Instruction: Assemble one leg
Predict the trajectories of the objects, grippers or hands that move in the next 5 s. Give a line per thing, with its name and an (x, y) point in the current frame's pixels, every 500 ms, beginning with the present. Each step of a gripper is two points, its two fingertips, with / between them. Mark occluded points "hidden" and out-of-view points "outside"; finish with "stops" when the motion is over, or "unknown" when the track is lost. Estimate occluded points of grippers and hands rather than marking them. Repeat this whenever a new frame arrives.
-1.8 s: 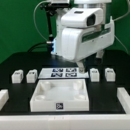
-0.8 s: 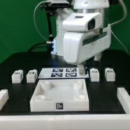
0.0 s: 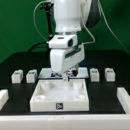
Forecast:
white square tabletop: (61, 95) (61, 95) (61, 95) (61, 94) (69, 94) (77, 94) (89, 97) (96, 103) (95, 102) (94, 99) (94, 101)
robot gripper: (67, 81)/(75, 76) (69, 84)/(69, 78) (69, 86)/(66, 79) (68, 84)/(68, 82) (74, 85)/(73, 83) (79, 85)/(78, 83) (91, 89)/(90, 87) (98, 94)/(97, 92) (98, 94)/(98, 92) (98, 91)/(97, 89) (98, 92)/(98, 90)

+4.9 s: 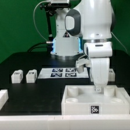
white square tabletop: (94, 101) (94, 103) stops
robot gripper: (98, 92)/(98, 90) (99, 93)/(98, 91) (99, 95)/(97, 89) (99, 95)/(98, 86) (105, 86)/(107, 78) (112, 75)/(121, 70) (107, 73)/(125, 69) (104, 73)/(125, 70) (99, 73)/(120, 73) (100, 75)/(121, 75) (102, 76)/(119, 76)

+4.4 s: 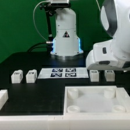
white table leg: (110, 75) (110, 75) (110, 75) (110, 75) (106, 70) (105, 68) (104, 47) (105, 54) (108, 67) (114, 78) (120, 88)
robot gripper: (100, 75)/(121, 75) (102, 75)/(120, 75) (104, 76)/(118, 76) (106, 77)/(116, 77) (102, 71)/(112, 71) (100, 67)/(111, 66) (98, 42)/(113, 41) (97, 47)/(113, 45) (100, 60)/(117, 58) (106, 72)/(123, 70) (112, 81)/(129, 79)

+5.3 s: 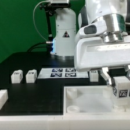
white table leg: (121, 94) (120, 96) stops
robot gripper: (112, 87)/(129, 84) (112, 89)/(129, 87) (108, 90)/(129, 87) (104, 91)/(129, 87) (103, 88)/(129, 84) (101, 85)/(129, 82) (101, 87)/(129, 83) (100, 89)/(129, 84) (101, 89)/(129, 84) (103, 91)/(129, 85) (105, 92)/(129, 86)

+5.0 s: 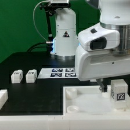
robot gripper: (105, 92)/(129, 86) (108, 90)/(127, 89) (110, 88)/(124, 93) (109, 87)/(122, 94) (106, 90)/(129, 95) (104, 92)/(129, 88) (109, 91)/(128, 91) (111, 89)/(122, 95) (110, 87)/(123, 97) (107, 88)/(127, 96) (103, 91)/(129, 92)

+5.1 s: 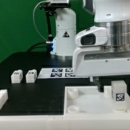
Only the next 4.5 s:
robot gripper: (102, 92)/(129, 92) (107, 91)/(127, 94) (112, 90)/(122, 96) (111, 89)/(122, 98) (105, 92)/(129, 97) (101, 96)/(129, 91) (108, 94)/(126, 94) (109, 92)/(122, 98) (115, 90)/(115, 99) (114, 85)/(129, 99)

